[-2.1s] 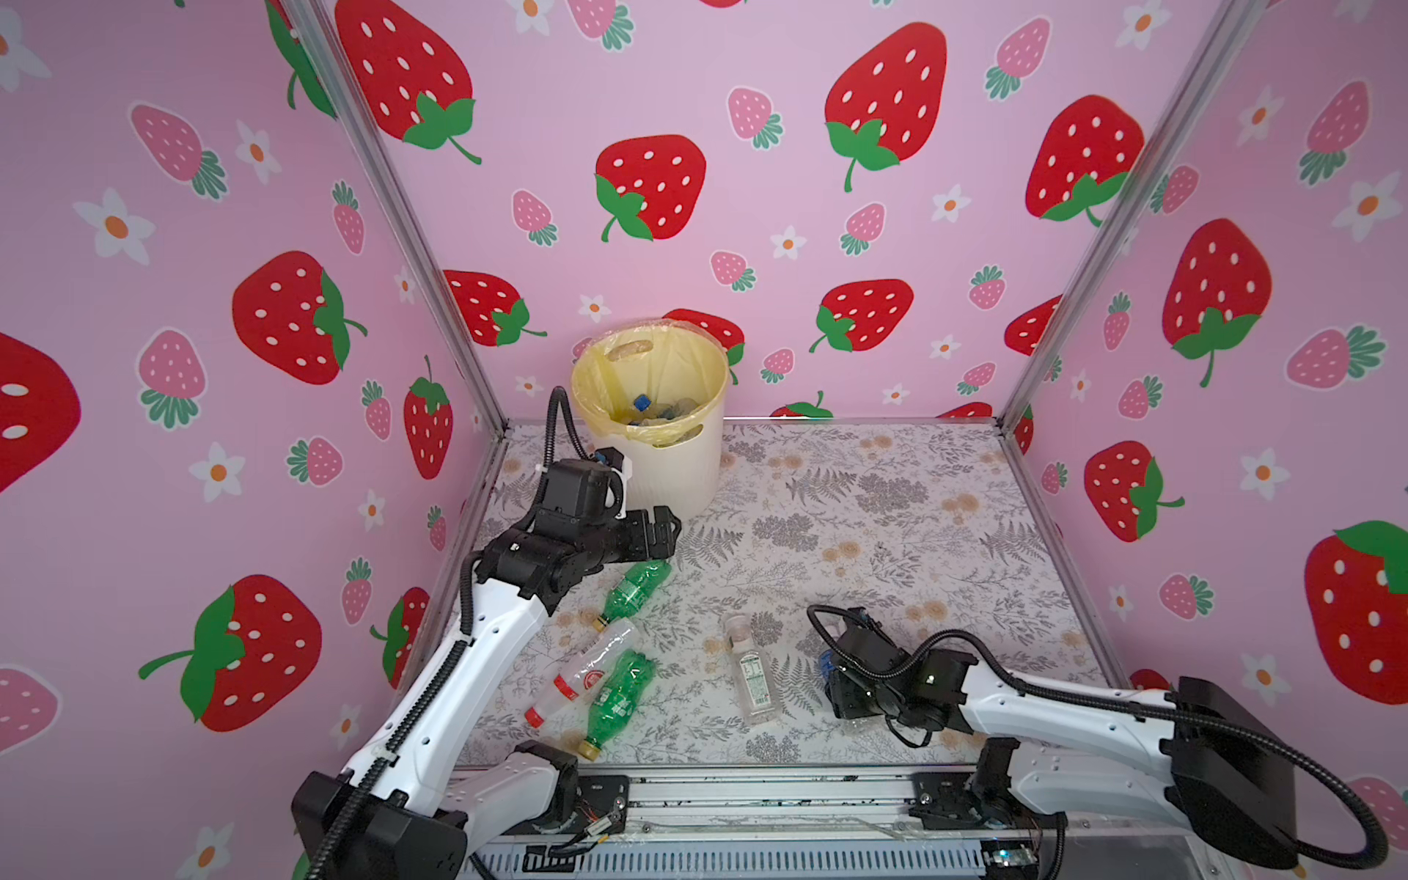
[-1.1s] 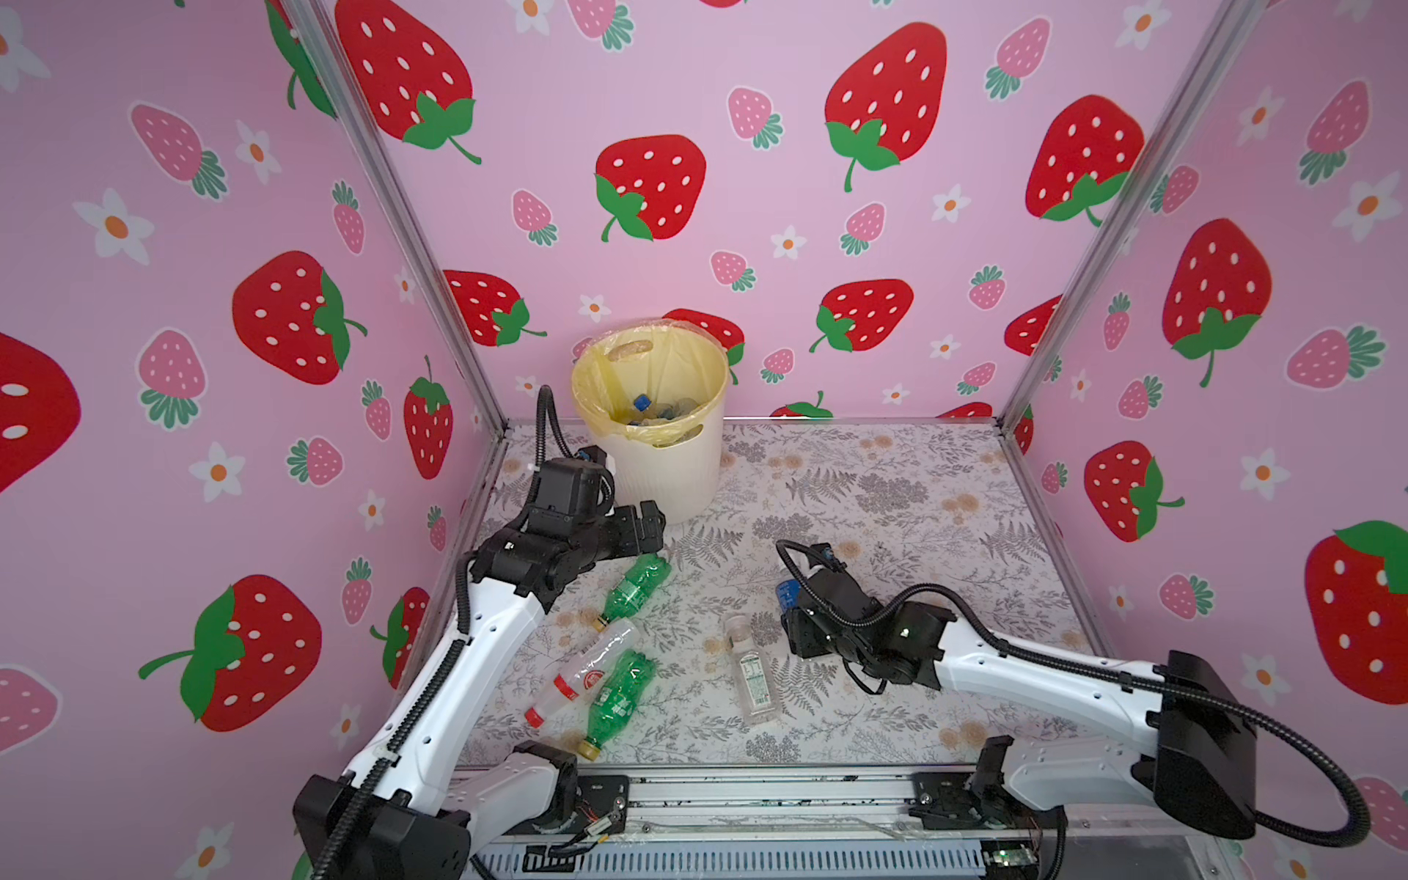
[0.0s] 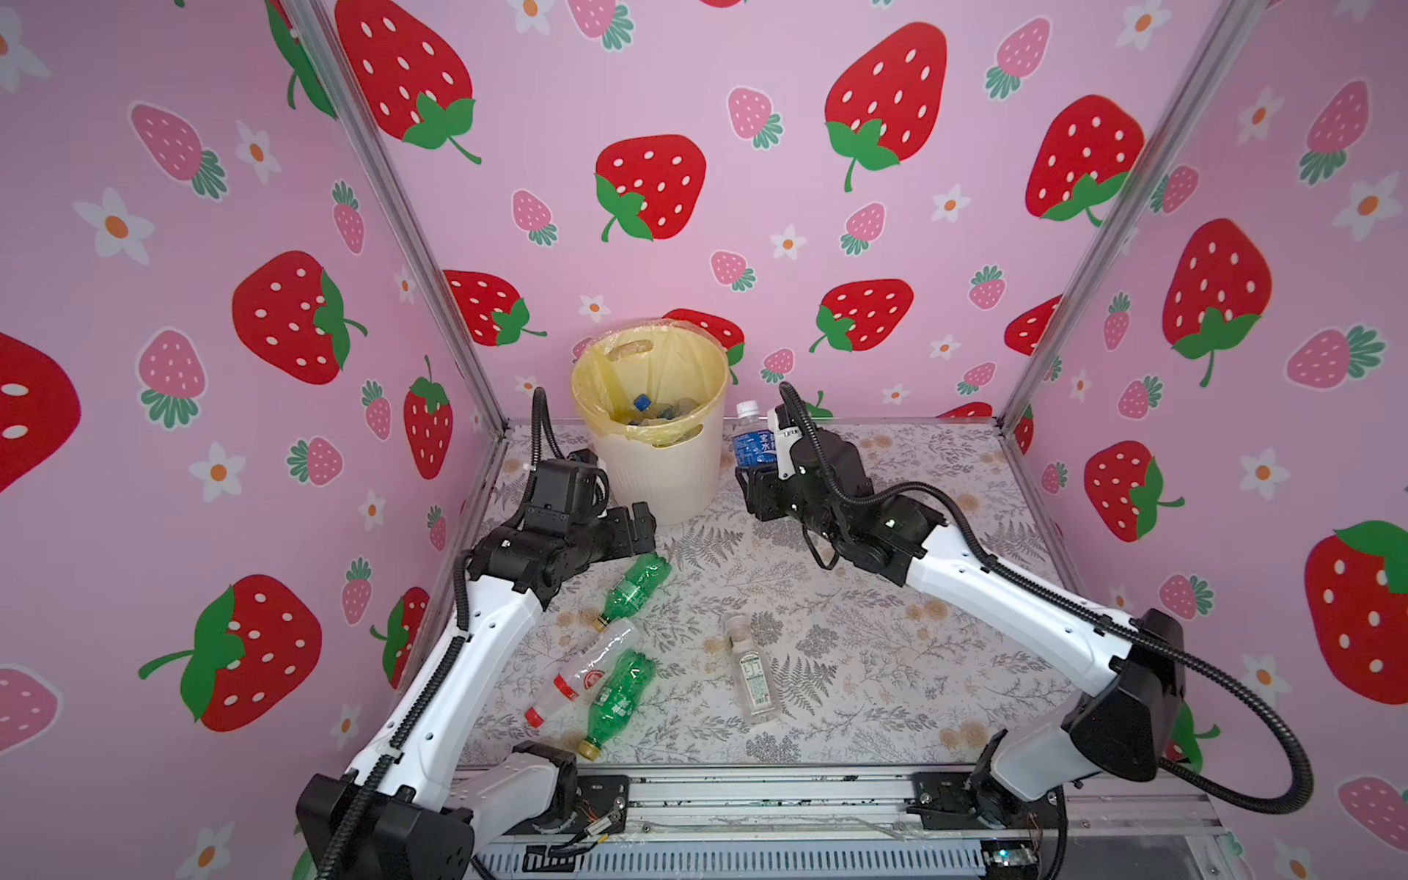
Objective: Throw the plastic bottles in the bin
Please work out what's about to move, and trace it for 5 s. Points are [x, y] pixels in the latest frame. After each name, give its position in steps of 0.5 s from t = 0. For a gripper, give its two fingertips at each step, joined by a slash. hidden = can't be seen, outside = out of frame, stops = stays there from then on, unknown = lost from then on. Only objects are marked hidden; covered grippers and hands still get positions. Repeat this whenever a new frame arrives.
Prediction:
clear bottle with blue label: [755, 451] [739, 409] [753, 419] [750, 428] [653, 363] [654, 407] [658, 401] stops
robot's left gripper: [597, 533]/[654, 523] [590, 533]/[646, 520] [584, 531]/[639, 515] [582, 531]/[635, 511] [565, 530]/[614, 504] [565, 530]/[612, 502] [564, 530]/[611, 502] [572, 538]/[620, 511] [584, 549]/[633, 523] [625, 576]/[677, 555] [664, 600]/[720, 587]
robot's right gripper: [743, 467]/[773, 464] [724, 416]/[754, 413] [751, 455]/[780, 451] [745, 445]/[773, 441] [644, 336]/[696, 329] [681, 360]/[734, 351] [721, 428]/[772, 418] [768, 476]/[818, 469] [794, 525]/[843, 524] [815, 545]/[863, 549] [827, 556]/[875, 562]

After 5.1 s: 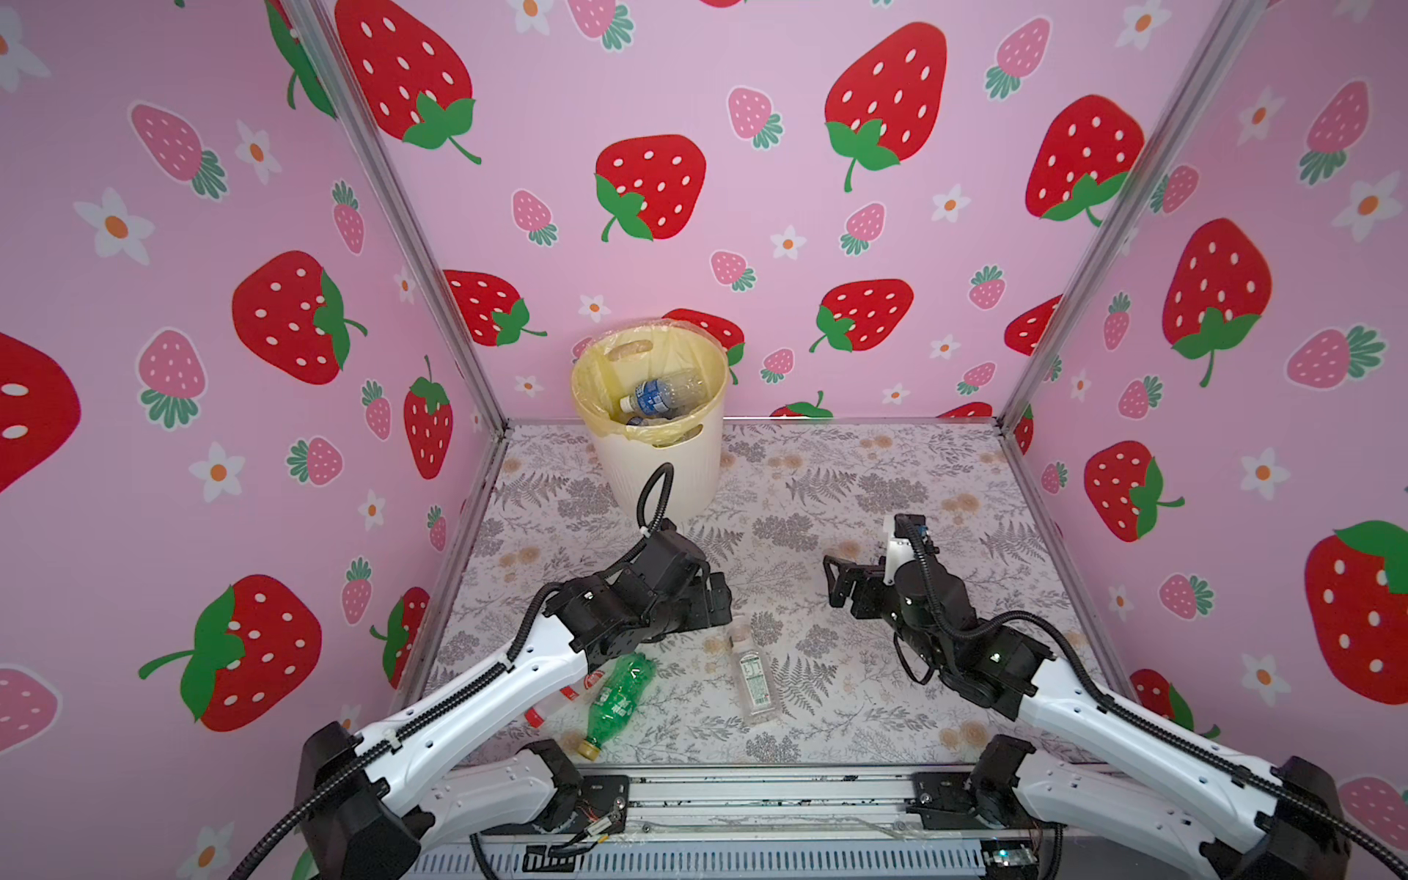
clear square bottle with white label: [752, 675] [752, 675] [752, 675] [752, 675] [754, 675] [759, 675] [759, 675] [757, 672] [754, 651] [744, 624] [718, 584]
robot's left gripper: [673, 607]/[730, 596] [703, 627]/[762, 624] [727, 641]/[787, 642] [730, 662]/[791, 663] [733, 674]/[790, 675] [737, 681]/[786, 679] [743, 684]/[780, 682] [745, 681]/[778, 680] [742, 656]/[774, 658] [738, 629]/[769, 632] [713, 591]/[744, 592]

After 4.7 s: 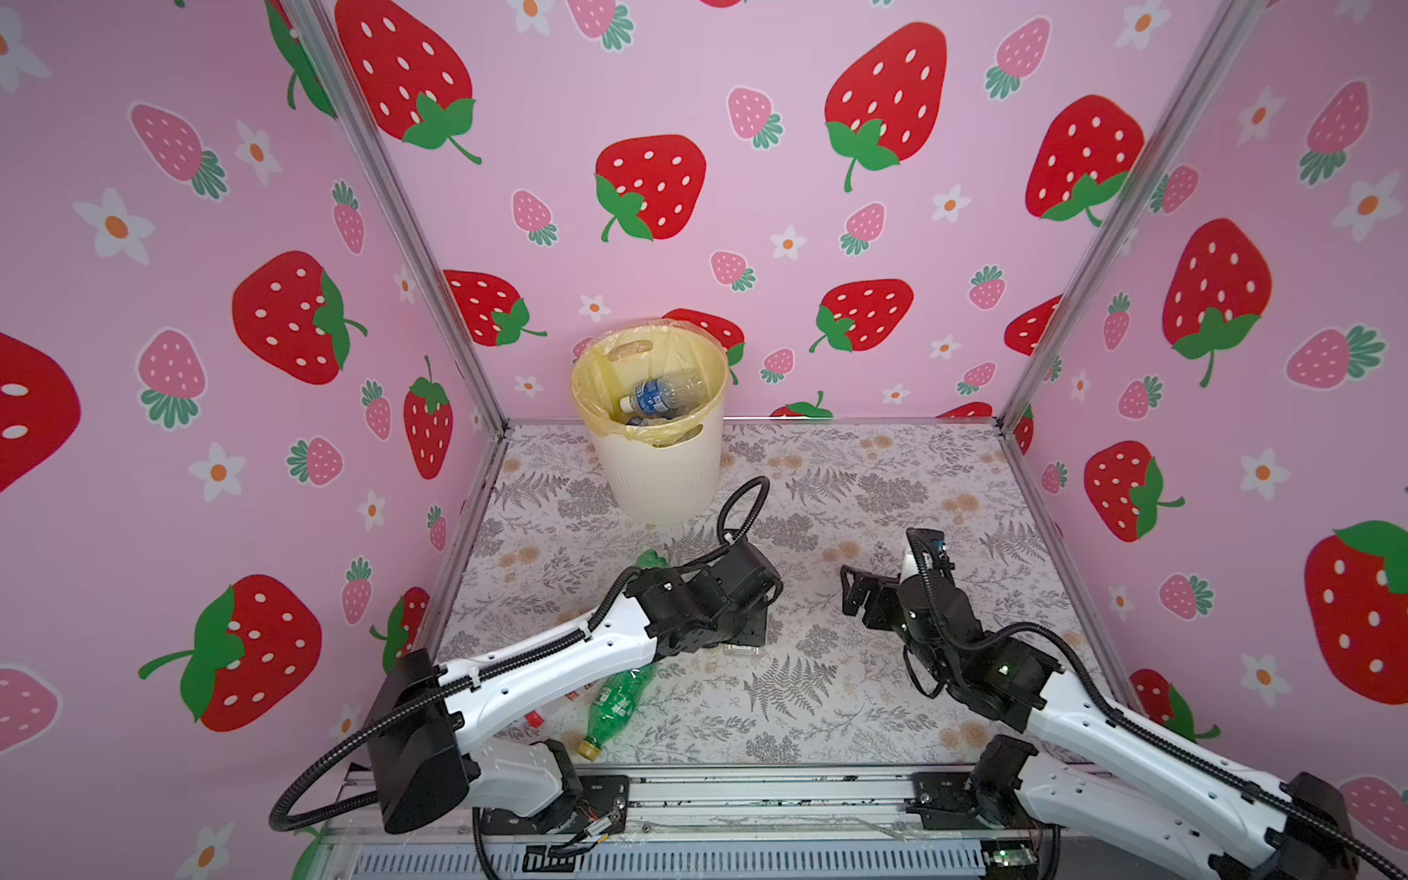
clear square bottle with white label: [739, 612] [704, 565] [667, 512] [624, 470] [581, 447] [588, 469] [605, 350] [634, 411] hidden hidden hidden
robot's left gripper: [732, 615]/[763, 618] [706, 574]/[738, 574] [678, 534]/[709, 530] [634, 496]/[664, 489] [583, 480]/[613, 469] [586, 517]/[615, 505] [598, 376]/[633, 355] [583, 364]/[632, 329] [565, 414]/[617, 381] [557, 477]/[611, 447] [558, 511]/[613, 484]
robot's right gripper: [847, 568]/[894, 581] [845, 569]/[893, 582] [842, 571]/[889, 584] [839, 573]/[886, 586] [839, 573]/[886, 586] [836, 579]/[883, 591] [832, 579]/[880, 591] [835, 578]/[882, 590] [815, 578]/[862, 589] [777, 578]/[823, 589] [718, 602]/[764, 611]

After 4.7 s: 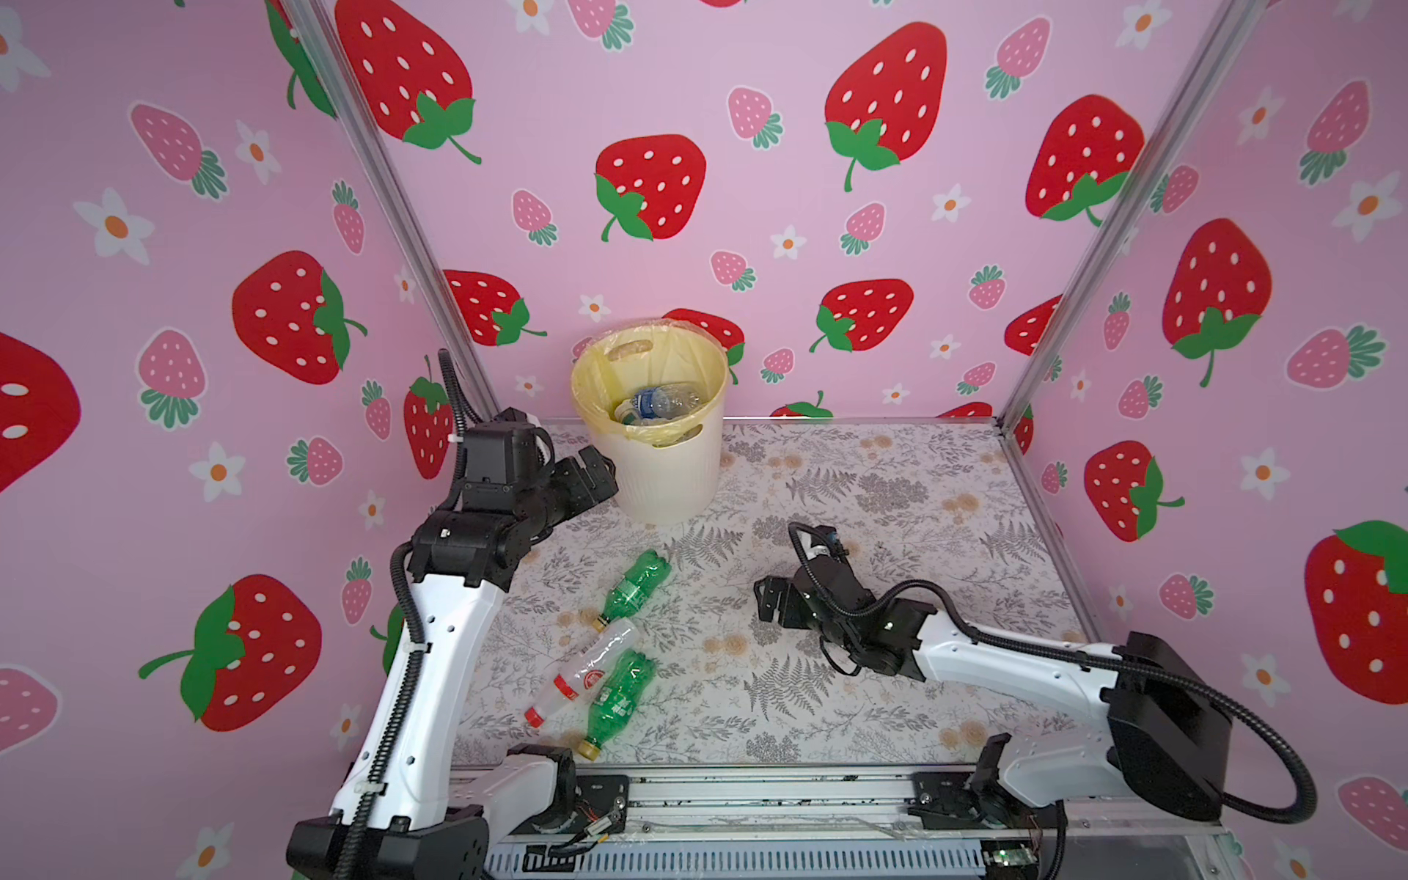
green bottle with yellow cap: [616, 700] [616, 700] [616, 700] [616, 700] [616, 701] [619, 704] [624, 707] [627, 708] [675, 708] [702, 689] [739, 630]
robot's left gripper: [559, 494]/[612, 465] [556, 522]/[612, 496] [559, 539]/[615, 515] [560, 541]/[616, 517] [560, 553]/[616, 529] stops
robot's right gripper: [755, 584]/[800, 594] [696, 612]/[743, 619] [674, 636]/[722, 645] [632, 680]/[682, 686] [608, 689]/[658, 700] [598, 692]/[643, 708] [598, 695]/[635, 712] [607, 698]/[632, 714] [653, 696]/[675, 713] [684, 672]/[705, 687] [728, 615]/[749, 628]

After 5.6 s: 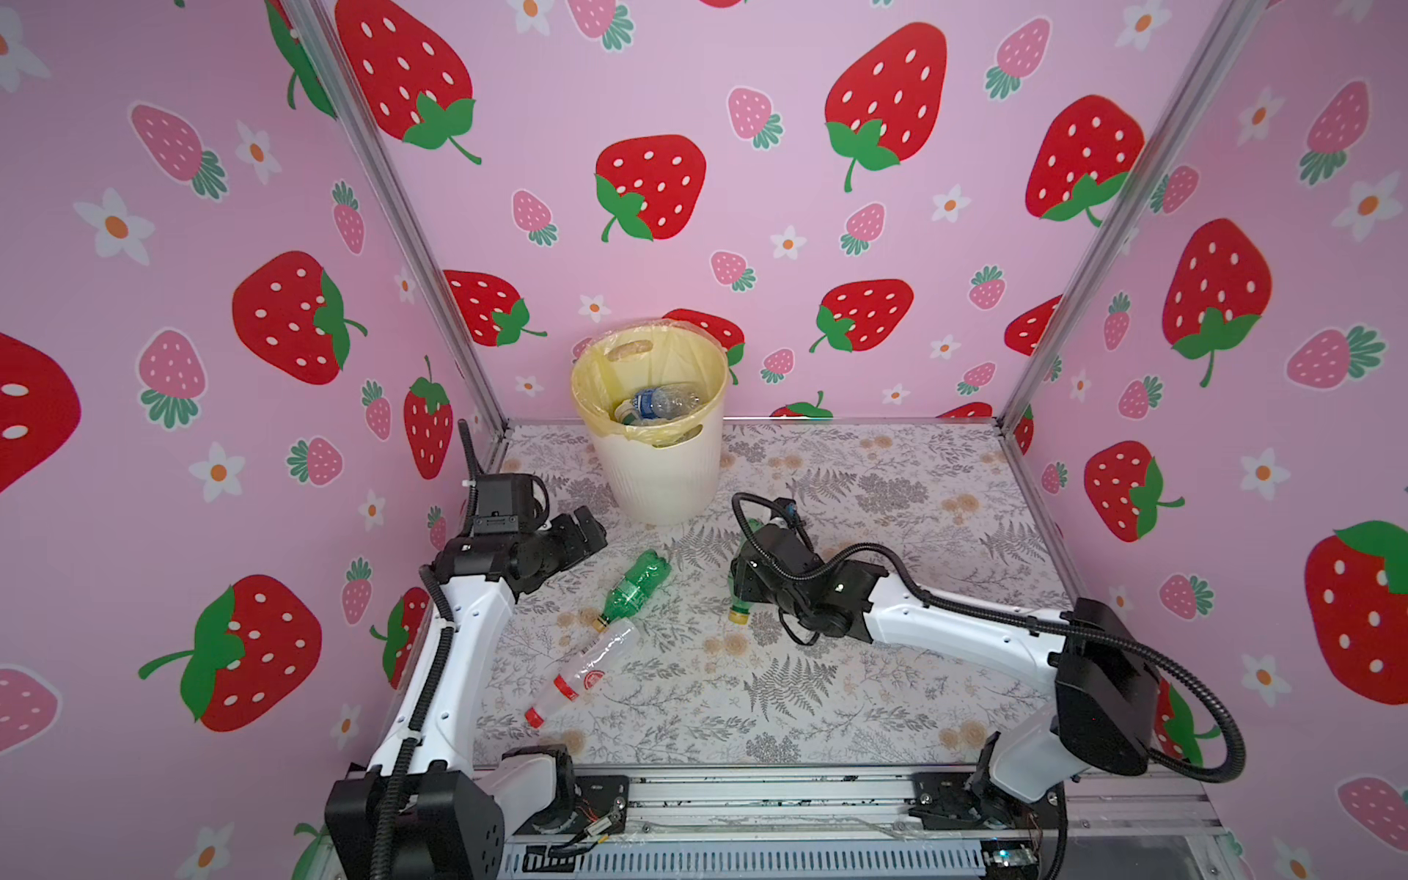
green bottle with yellow cap: [750, 574] [741, 494] [734, 416] [741, 421] [729, 423] [677, 409] [625, 394] [636, 399] stops
robot's left gripper: [554, 561]/[603, 531] [556, 561]/[602, 528] [555, 562]/[601, 529] [555, 563]/[602, 530] [556, 562]/[602, 529] [556, 562]/[600, 528] [553, 561]/[597, 526] [549, 561]/[592, 525] [550, 568]/[593, 532] [574, 578]/[631, 563] [578, 615]/[637, 609]
robot's right gripper: [734, 561]/[759, 567] [731, 488]/[758, 492] [720, 407]/[750, 410] [722, 405]/[753, 405] [774, 459]/[803, 458] [738, 429]/[769, 428] [643, 348]/[701, 346] [685, 350]/[744, 349] [736, 439]/[791, 433] [793, 491]/[846, 486] [808, 502]/[863, 498]

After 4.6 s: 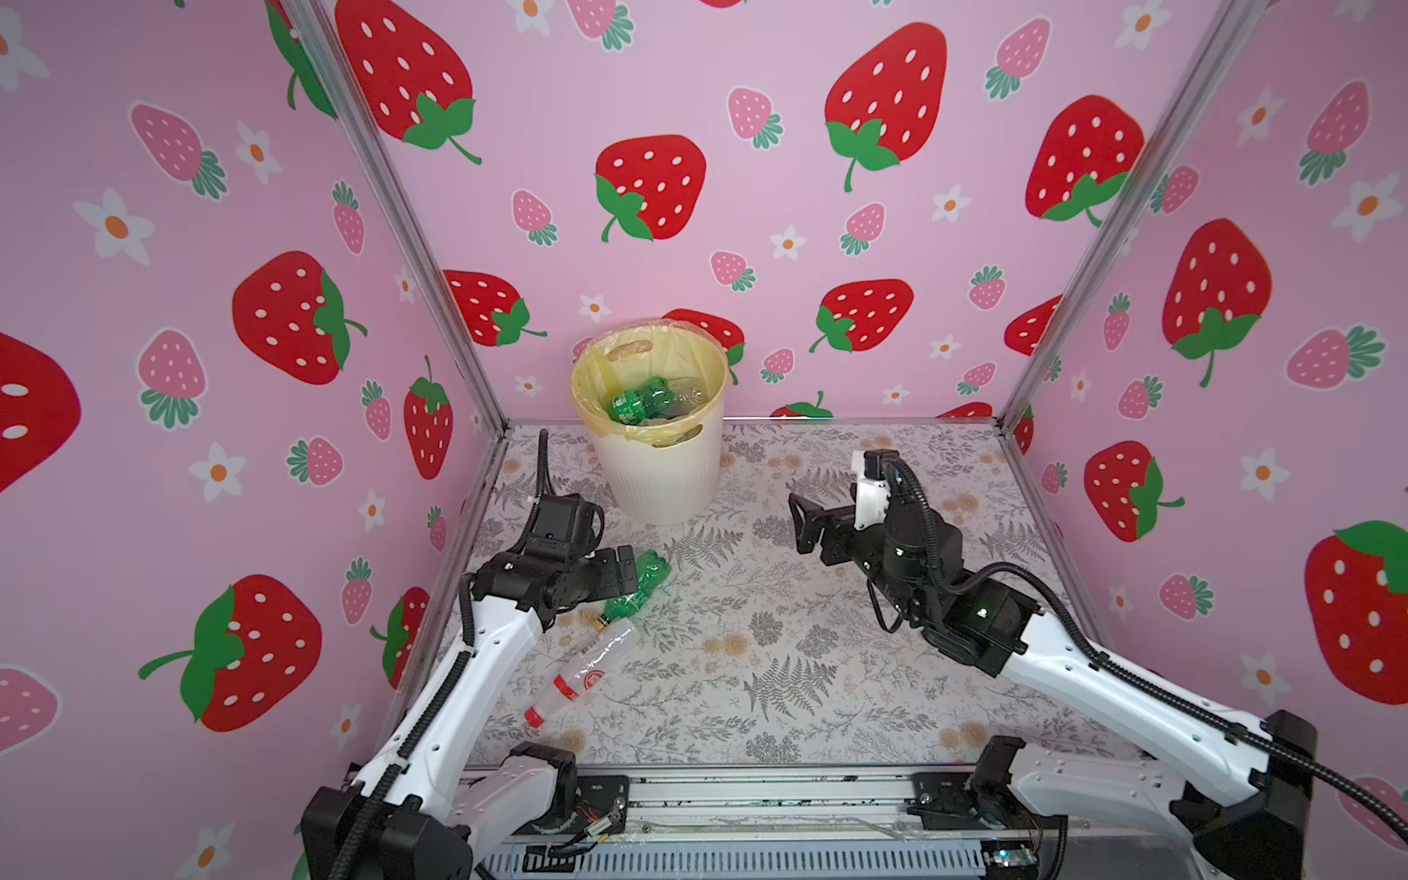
green bottle with yellow cap: [634, 587] [634, 587] [635, 587] [636, 587] [636, 587] [636, 587] [632, 589] [632, 591] [631, 592] [628, 580] [619, 557]
robot's left gripper: [573, 582]/[632, 570] [579, 620]/[637, 615] [586, 629]/[643, 628] [595, 638]/[651, 640] [599, 641]/[655, 644] [591, 592]/[649, 599] [603, 579]/[656, 594] [606, 582]/[653, 592] [610, 590]/[648, 597] [618, 587]/[648, 590] [593, 549]/[631, 549]
robot's right gripper: [799, 495]/[853, 491] [811, 501]/[866, 498] [816, 498]/[871, 497] [820, 495]/[875, 495] [830, 491]/[885, 492] [820, 501]/[873, 502] [818, 507]/[870, 508] [825, 508]/[877, 510] [834, 512]/[885, 514] [847, 518]/[898, 521] [848, 535]/[898, 541]

